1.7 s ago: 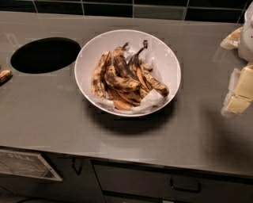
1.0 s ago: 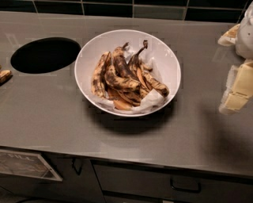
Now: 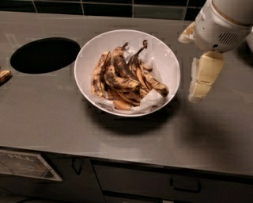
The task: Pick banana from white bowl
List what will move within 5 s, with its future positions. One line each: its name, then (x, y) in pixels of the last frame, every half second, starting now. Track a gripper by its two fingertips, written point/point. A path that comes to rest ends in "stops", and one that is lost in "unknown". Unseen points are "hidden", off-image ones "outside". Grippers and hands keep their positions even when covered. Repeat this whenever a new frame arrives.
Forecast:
robot gripper: (179, 40)/(193, 100) (171, 38)/(186, 99) (163, 36)/(178, 98) (154, 33)/(172, 95) (147, 31)/(167, 92) (143, 33)/(160, 95) (136, 34)/(149, 99) (135, 40)/(145, 103) (134, 45)/(143, 103) (133, 49)/(140, 101) (131, 53)/(136, 103)

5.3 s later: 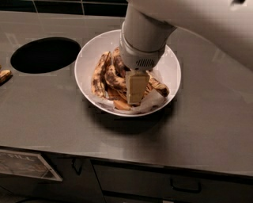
curved spotted banana: (120, 81) (120, 81) (120, 81) (120, 81) (120, 81) (120, 81) (120, 81) (121, 80) (125, 78) (129, 72) (134, 66)
long dark brown banana: (123, 67) (123, 67) (123, 67) (123, 67) (123, 67) (123, 67) (123, 67) (124, 68) (125, 71) (129, 72) (133, 74)
robot gripper: (129, 56)/(134, 105) (129, 63)/(134, 105) (131, 70)/(133, 101) (131, 74)/(132, 97) (131, 78)/(132, 92) (131, 78)/(132, 91) (132, 78)/(132, 91) (132, 76)/(133, 90) (132, 69)/(136, 86) (135, 63)/(140, 80) (139, 56)/(144, 74)

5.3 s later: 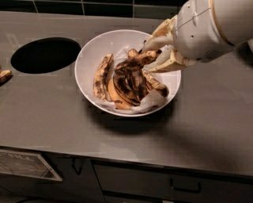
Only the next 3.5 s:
curved spotted banana: (136, 62) (133, 55) (126, 52) (118, 52) (113, 53) (108, 54) (99, 51) (88, 45)
long dark brown banana: (136, 75) (136, 76) (135, 77) (134, 77) (132, 77) (131, 77) (127, 77) (123, 75)
robot gripper: (142, 51)/(147, 71) (140, 43)/(143, 63) (132, 38)/(135, 57) (124, 36)/(127, 55) (118, 36)/(121, 55) (112, 35)/(115, 54) (103, 30)/(106, 50) (93, 23)/(96, 42)

